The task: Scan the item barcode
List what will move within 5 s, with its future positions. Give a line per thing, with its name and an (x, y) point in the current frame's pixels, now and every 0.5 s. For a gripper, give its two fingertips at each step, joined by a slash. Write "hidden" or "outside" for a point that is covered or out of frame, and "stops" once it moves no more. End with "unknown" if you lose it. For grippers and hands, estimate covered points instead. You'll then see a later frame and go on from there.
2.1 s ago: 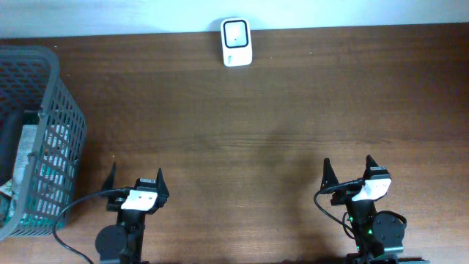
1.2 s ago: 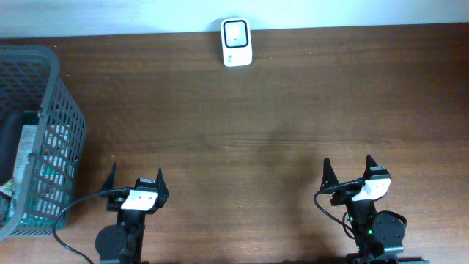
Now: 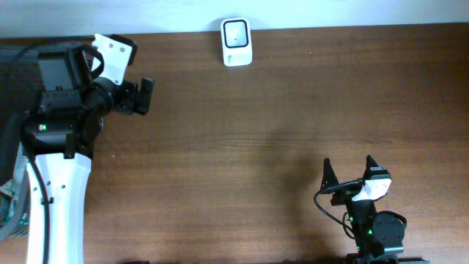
green 3M glove pouch: (35, 169) (35, 169) (35, 169) (35, 169) (35, 169) (35, 169) (35, 169) (35, 169) (22, 152) (96, 96) (176, 96)
robot's left gripper: (109, 65)/(152, 80) outside/(8, 88) outside/(8, 128) outside/(18, 134) outside/(15, 125) (2, 132)/(35, 116) outside/(20, 128) (21, 165)/(46, 152) (35, 160)/(37, 159) (10, 42)/(10, 42) (247, 106)/(247, 106)

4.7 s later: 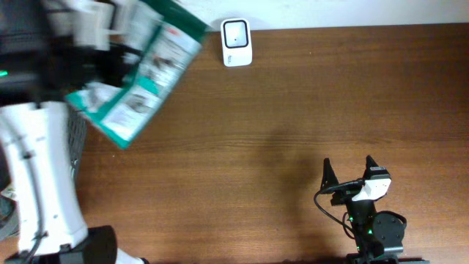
green 3M glove pouch: (136, 73) (196, 107) (257, 142) (269, 149) stops
white tube with gold cap: (34, 167) (34, 167) (34, 167) (34, 167) (34, 167) (34, 167) (24, 151) (8, 87) (136, 108) (234, 137) (234, 137)
robot's left gripper: (135, 52)/(135, 52) (261, 119)/(261, 119) (247, 138)/(278, 128) outside outside/(31, 151) (33, 164)/(56, 160) (39, 155)/(39, 155) outside (197, 67)/(197, 67) (223, 136)/(247, 130) (9, 82)/(38, 53)

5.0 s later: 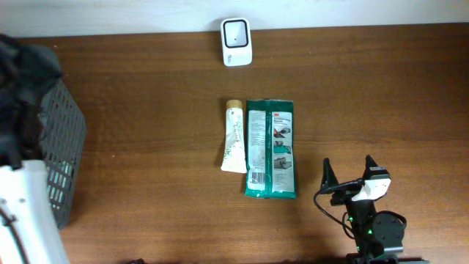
small orange tissue pack: hidden (31, 165) (31, 165) (127, 151) (189, 146) (201, 155) (211, 162) stops
light teal wipes packet: (51, 183) (51, 183) (51, 183) (51, 183) (51, 183) (51, 183) (51, 183) (51, 183) (51, 183) (51, 183) (21, 149)
robot's left gripper: (9, 82)/(38, 53) (23, 161)/(34, 143) (34, 166)/(34, 166) (149, 86)/(149, 86) (203, 151)/(203, 151) (196, 145)/(230, 152) (192, 128)/(227, 133) outside/(43, 63) (18, 166)/(44, 144) (59, 170)/(59, 170) (37, 154)/(37, 154)

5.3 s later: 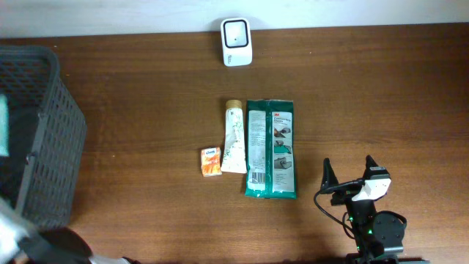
light teal wipes packet: (1, 125) (158, 122) (195, 143) (195, 143) (195, 143) (195, 143) (195, 143) (195, 143) (195, 143) (196, 144) (198, 146)
small jar with green lid: hidden (3, 208) (3, 208) hidden (3, 208) (3, 208) (3, 202) (11, 156) (94, 93) (175, 136) (187, 126)
robot's left gripper: outside (190, 120)/(190, 120) (191, 122)/(211, 122) (51, 67)/(97, 63) outside outside outside/(1, 193) outside (85, 105)/(115, 95) (146, 132)/(166, 125) (172, 131)/(203, 126)

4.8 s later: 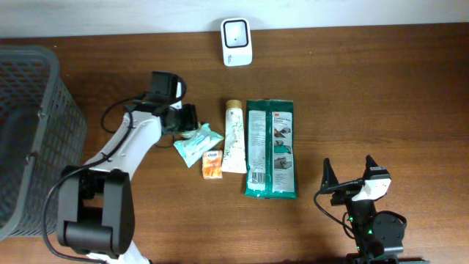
green 3M glove pouch: (270, 149) (270, 149) (270, 149) (270, 149) (270, 149) (270, 149) (259, 139) (261, 141) (261, 143) (264, 144) (256, 142)
robot's left gripper: (175, 125)/(195, 121) (118, 100)/(156, 97) (105, 98)/(143, 98) (105, 98)/(143, 98) (105, 98)/(144, 99) (105, 98)/(144, 98) (105, 98)/(144, 98) (105, 98)/(144, 98) (105, 98)/(144, 98) (111, 96)/(149, 97) (206, 107)/(218, 110)
robot's right gripper: (327, 160)/(364, 156) (327, 160)/(364, 156) (327, 160)/(364, 156) (327, 160)/(364, 156) (313, 152)/(348, 143) (287, 157)/(312, 164) (276, 154)/(276, 154) (279, 153)/(279, 153) (280, 156)/(280, 156) (268, 144)/(284, 148) (267, 157)/(267, 157)

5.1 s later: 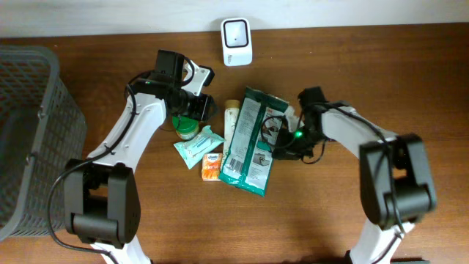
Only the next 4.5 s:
green 3M glove pouch: (254, 142) (254, 142) (254, 142) (261, 144) (266, 145) (269, 146) (274, 145) (274, 145) (281, 141) (293, 133)
robot's left gripper: (205, 107)/(217, 110) (221, 129)/(229, 136) (199, 101)/(218, 109) (168, 93)/(191, 94) (180, 92)/(204, 96) (173, 88)/(204, 93) stops
robot's right gripper: (272, 157)/(272, 157) (270, 148)/(280, 149) (269, 141)/(283, 142) (235, 147)/(251, 138) (260, 135)/(273, 134) (231, 139)/(245, 133) (246, 137)/(258, 132) (269, 164)/(280, 161) (290, 162)/(301, 163) (259, 155)/(271, 153)

